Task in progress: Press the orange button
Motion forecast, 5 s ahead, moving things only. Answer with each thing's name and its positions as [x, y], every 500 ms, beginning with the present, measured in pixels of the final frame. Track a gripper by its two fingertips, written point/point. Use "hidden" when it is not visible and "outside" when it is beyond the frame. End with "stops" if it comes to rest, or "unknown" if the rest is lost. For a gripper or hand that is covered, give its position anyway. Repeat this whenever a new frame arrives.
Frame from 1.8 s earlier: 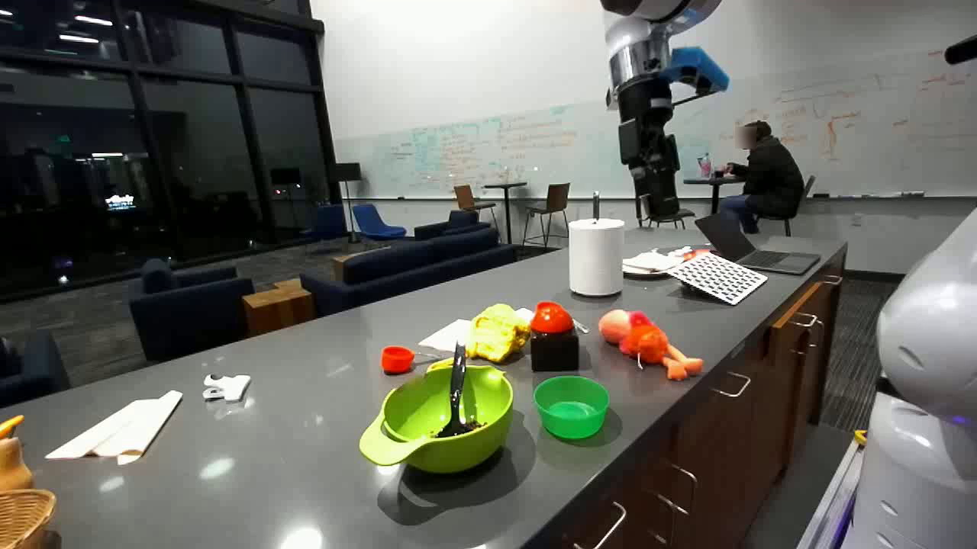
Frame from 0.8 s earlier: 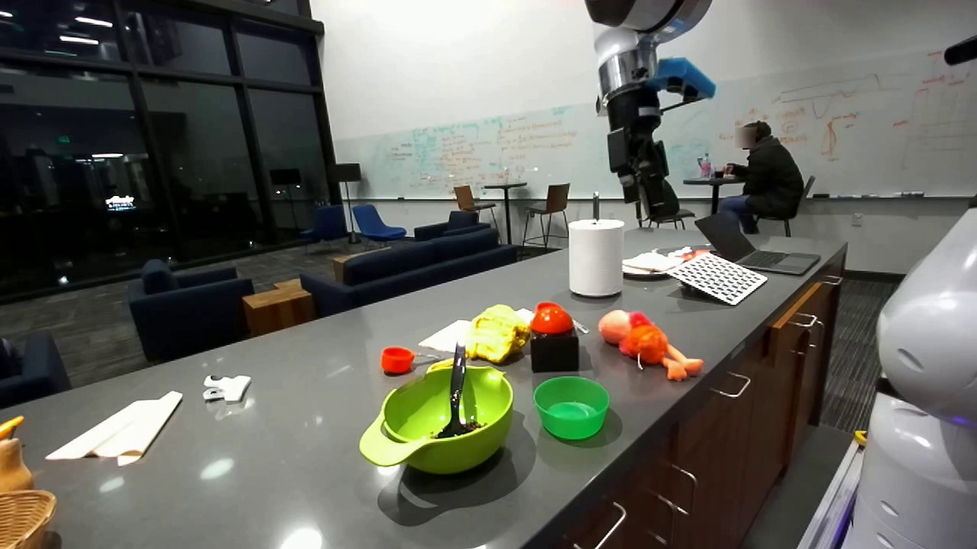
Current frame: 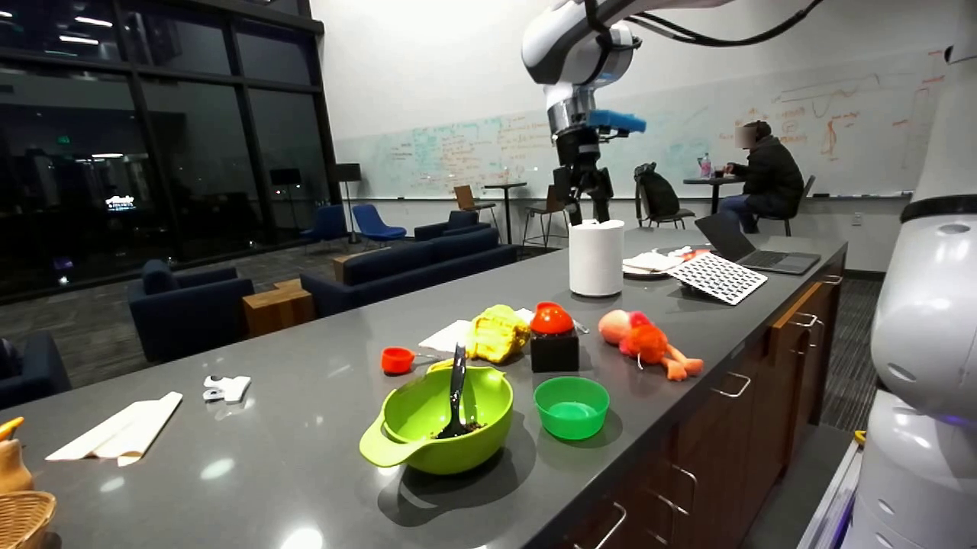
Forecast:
gripper: [604, 224]/[579, 227] [600, 223]/[576, 224] [580, 224]/[555, 229] [540, 228]/[510, 234] [534, 233]/[504, 238] [535, 236]/[505, 241] [537, 245]/[513, 250] [531, 253]/[526, 253] [534, 255]/[534, 255] [541, 253]/[540, 253] [543, 254]/[543, 254]

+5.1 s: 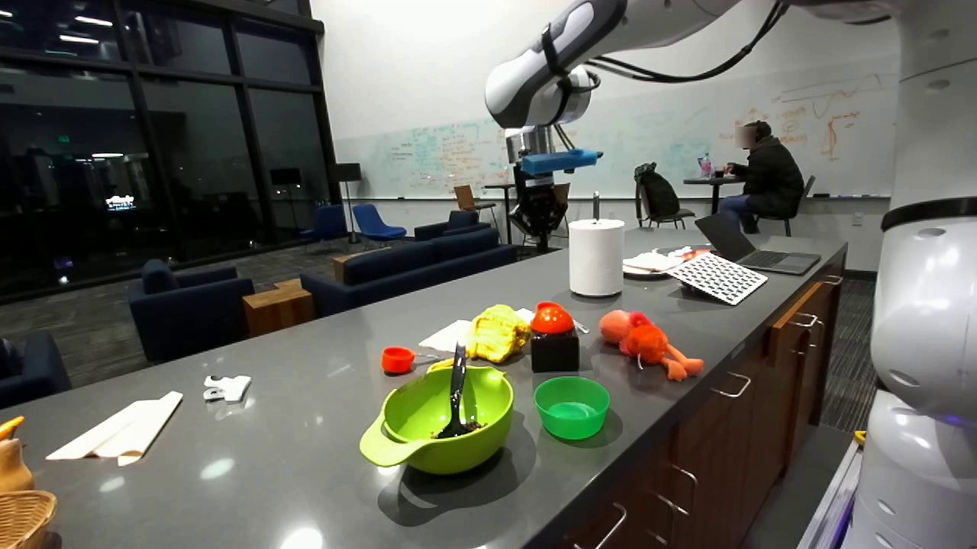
gripper: [544, 254]/[544, 255] [546, 251]/[543, 251] [541, 188]/[530, 192] [525, 200]/[525, 200] [520, 241]/[520, 242] [530, 242]/[518, 244] [529, 242]/[516, 244] [529, 242]/[516, 244] [529, 243]/[515, 245] [520, 263]/[492, 268] [516, 287]/[501, 290]

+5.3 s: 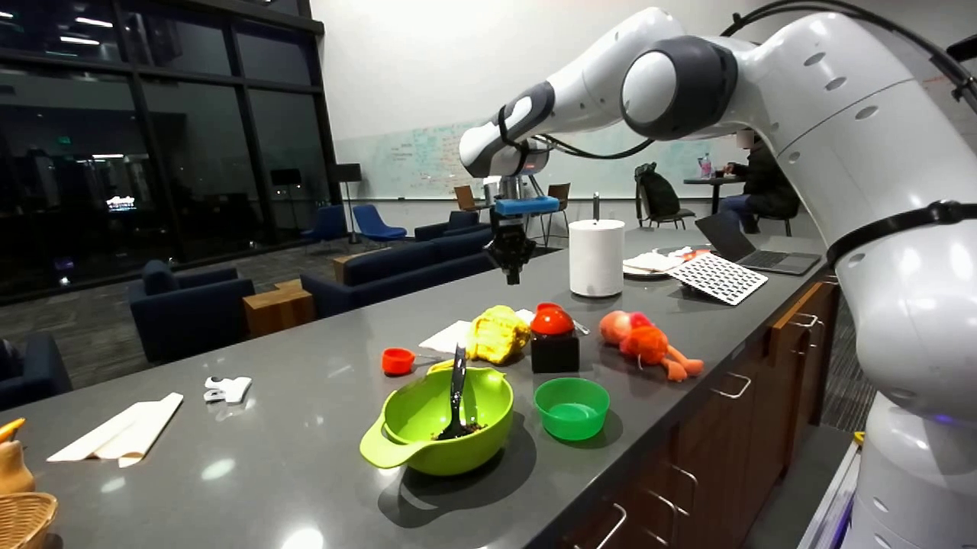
gripper: [517, 283]/[512, 284] [548, 275]/[548, 275] [580, 291]/[579, 291] [576, 308]/[576, 308] [570, 311]/[570, 311] stops

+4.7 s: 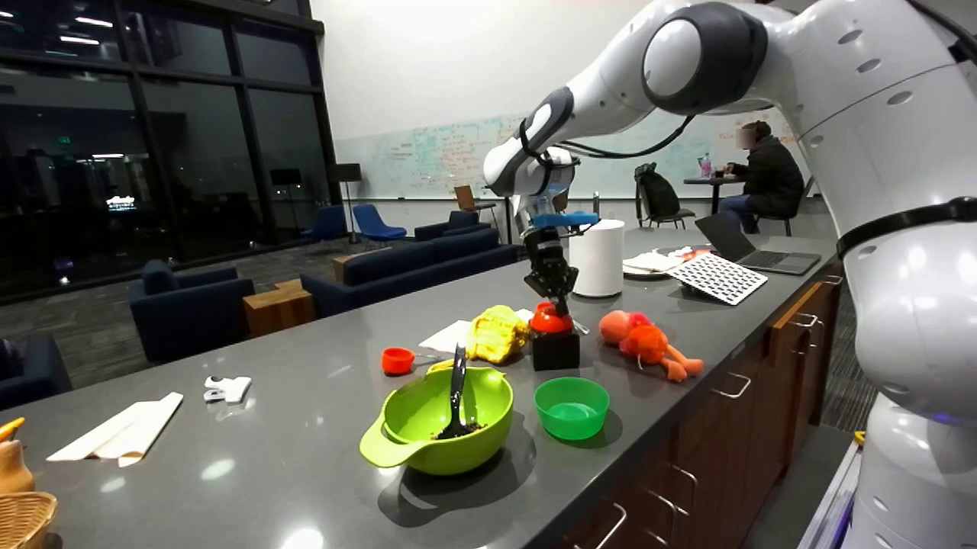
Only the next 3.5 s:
gripper: [564, 315]/[564, 315] [563, 314]/[562, 314] [556, 310]/[555, 310] [546, 296]/[546, 296] [538, 272]/[536, 273] [543, 255]/[525, 259] [560, 253]/[527, 259] [574, 261]/[541, 268]

